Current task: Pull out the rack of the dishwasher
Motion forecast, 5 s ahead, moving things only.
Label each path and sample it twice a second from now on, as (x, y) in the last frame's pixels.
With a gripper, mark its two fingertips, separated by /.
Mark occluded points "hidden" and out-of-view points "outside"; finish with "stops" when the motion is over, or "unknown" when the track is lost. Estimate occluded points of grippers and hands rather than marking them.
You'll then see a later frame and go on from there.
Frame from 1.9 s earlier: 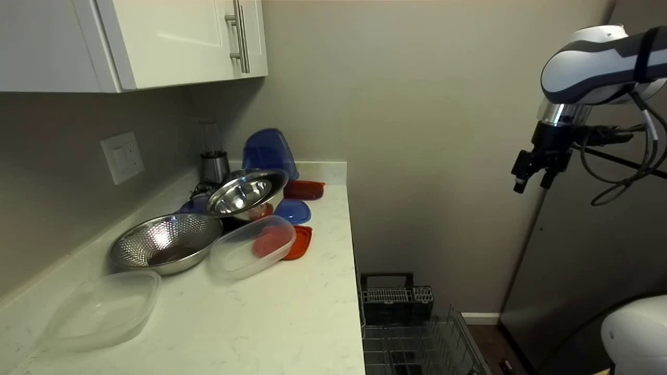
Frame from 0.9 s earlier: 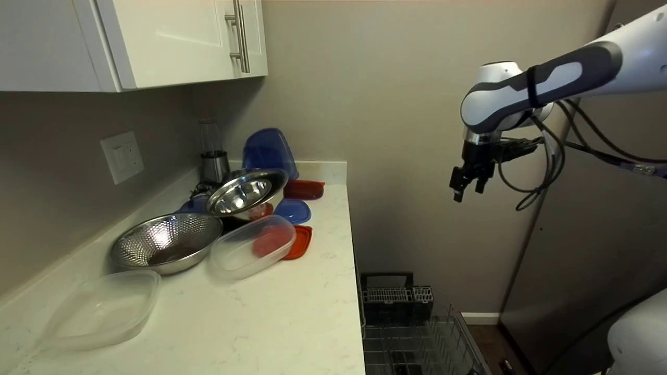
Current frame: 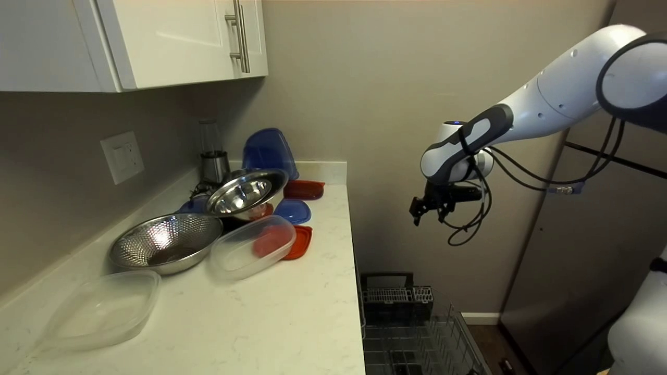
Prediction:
gripper: (440, 222)/(417, 225) (434, 234)/(411, 236) (433, 234)/(410, 236) (435, 242)/(412, 245) (416, 267)/(394, 266) (388, 277)/(369, 270) (373, 284)/(357, 276) (368, 271)/(352, 264) (363, 271)/(347, 264) (366, 277)/(350, 272) (370, 267)/(353, 265)

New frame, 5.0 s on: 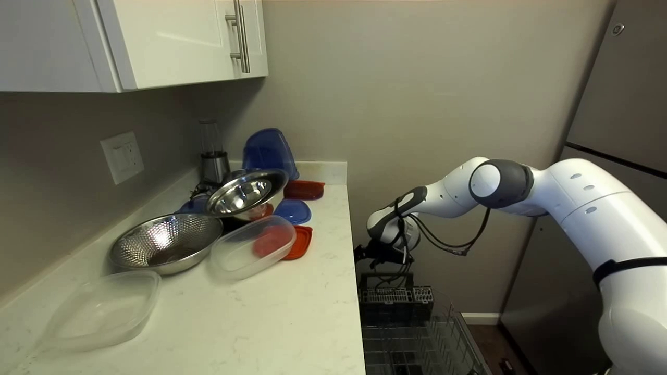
grey wire dishwasher rack with containers: hidden hidden hidden hidden hidden (308, 301) (315, 301) (336, 301) (359, 301) (390, 302) (408, 303)
gripper: (370, 267)/(353, 265) (372, 274)/(354, 273) (376, 249)/(359, 247) (371, 266)/(354, 261) (367, 287)/(349, 281) (370, 285)/(352, 282) (379, 280)/(361, 281) (399, 275)/(381, 277) (420, 278)/(401, 279) (452, 278)/(432, 277) (474, 278)/(453, 275)

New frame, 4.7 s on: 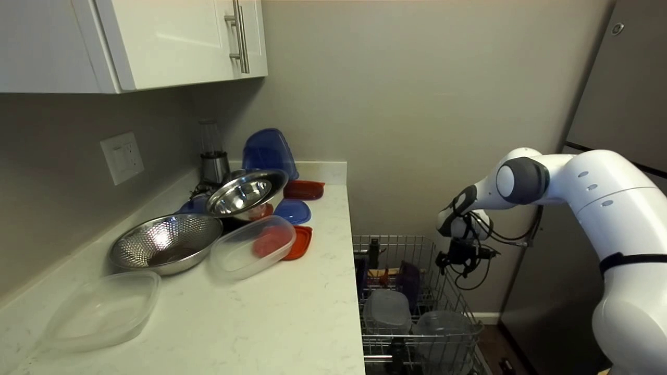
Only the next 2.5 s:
gripper: (463, 278)/(442, 276) (468, 279)/(447, 276) (447, 273)/(427, 270) (441, 258)/(421, 256) (433, 243)/(413, 242) (432, 240)/(412, 240)

